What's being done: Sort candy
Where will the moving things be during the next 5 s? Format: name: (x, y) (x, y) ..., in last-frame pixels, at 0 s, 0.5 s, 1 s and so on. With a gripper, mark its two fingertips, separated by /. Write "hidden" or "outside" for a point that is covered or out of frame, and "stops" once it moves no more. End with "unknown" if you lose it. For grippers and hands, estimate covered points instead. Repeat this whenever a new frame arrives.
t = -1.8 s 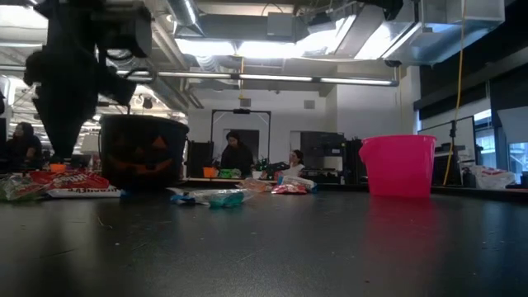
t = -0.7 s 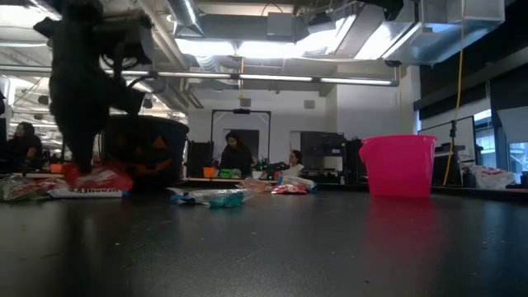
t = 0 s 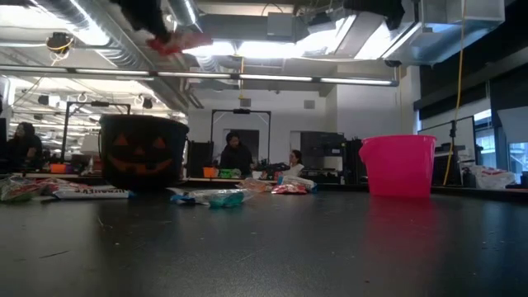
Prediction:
left gripper: (163, 42)/(167, 39) outside outside outside outside outside (77, 65)/(82, 64) (65, 111)/(71, 110) (55, 157)/(62, 155) (53, 182)/(58, 179) (61, 187)/(65, 184)
right gripper: (328, 3)/(332, 8) (328, 7)/(330, 17) (327, 12)/(329, 27) (309, 10)/(308, 24) outside outside outside outside outside outside outside

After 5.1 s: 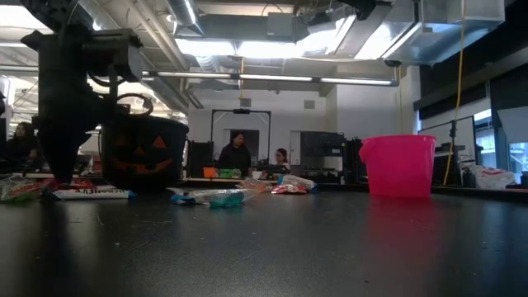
small red candy packet: (69, 186) (92, 84) hidden hidden hidden hidden hidden hidden hidden hidden hidden
left gripper: (63, 186)/(67, 184) (89, 86)/(95, 84) outside outside outside outside outside (73, 84)/(105, 95) (54, 135)/(87, 137) (20, 173)/(55, 175) (26, 181)/(48, 181)
right gripper: outside outside (300, 1)/(302, 7) (294, 2)/(295, 12) (294, 2)/(295, 12) (294, 2)/(295, 11) (296, 2)/(296, 7) (297, 2)/(298, 8) (300, 5)/(301, 12) (307, 14)/(307, 22) (307, 17)/(307, 23)

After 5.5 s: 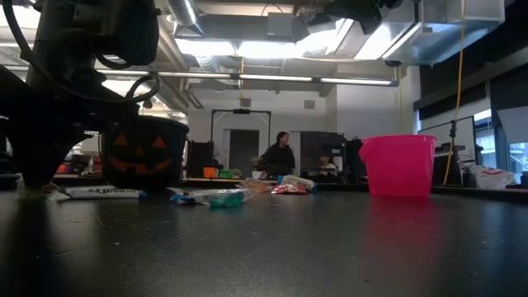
green candy in clear wrapper: (35, 189) (76, 133) (134, 73) hidden hidden hidden hidden hidden hidden (317, 5) (352, 7)
left gripper: (33, 189)/(41, 186) (74, 131)/(80, 128) (132, 70)/(137, 68) outside outside outside outside outside outside outside outside
right gripper: (308, 21)/(308, 24) (308, 21)/(308, 25) (305, 16)/(305, 20) (297, 2)/(297, 10) (294, 8)/(306, 25) (299, 5)/(310, 24) (298, 5)/(307, 22) (298, 5)/(304, 20) (303, 9)/(306, 16) (318, 8)/(321, 15) (347, 29)/(350, 35)

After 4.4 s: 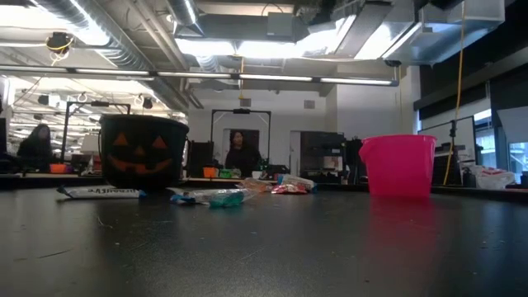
green candy in clear wrapper: (309, 5) (352, 7) hidden hidden hidden hidden hidden hidden hidden hidden hidden
left gripper: outside outside outside outside outside (212, 89)/(217, 85) (211, 153)/(215, 151) (207, 149)/(212, 146) (204, 144)/(208, 142) (205, 132)/(210, 129) (200, 200)/(205, 193)
right gripper: (312, 5)/(315, 12) (344, 21)/(346, 26) (361, 63)/(366, 68) (378, 106)/(386, 110) (350, 70)/(355, 80) (331, 40)/(333, 54) (330, 37)/(332, 51) (328, 44)/(331, 57) (326, 50)/(329, 63) stops

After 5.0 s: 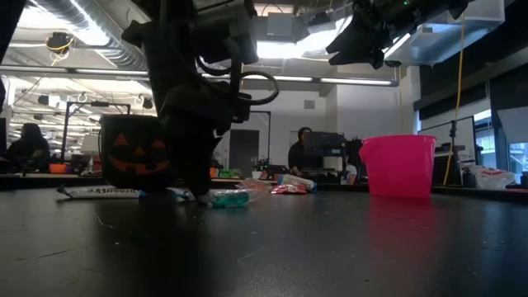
blue and white candy bar: (202, 196) (202, 189) (190, 113) (139, 77) (140, 86) hidden hidden hidden hidden hidden hidden
left gripper: (200, 200)/(205, 193) (201, 192)/(205, 188) (181, 113)/(186, 111) (140, 74)/(144, 71) (134, 88)/(139, 85) (143, 88)/(149, 84) (153, 80)/(158, 78) (107, 123)/(126, 122) (68, 167)/(102, 163) (48, 191)/(82, 182) (49, 201)/(79, 191)

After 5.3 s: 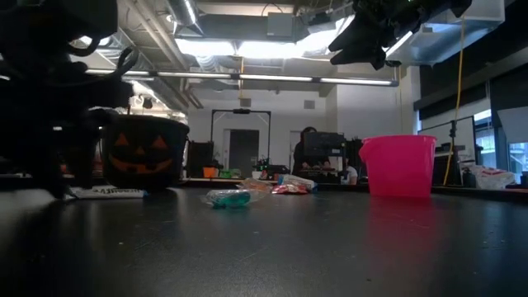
white Hershey's bar: (106, 192) (124, 191) (126, 192) (130, 192) (130, 192) (131, 192) (137, 191) (142, 175) (153, 104) (156, 39) (130, 36)
left gripper: (60, 199)/(87, 190) (89, 196)/(103, 192) (106, 177)/(114, 174) (114, 157)/(125, 154) (110, 187)/(126, 181) (111, 196)/(126, 188) (120, 194)/(127, 191) (133, 166)/(140, 164) (154, 73)/(161, 72) (154, 14)/(160, 12) (133, 18)/(138, 16)

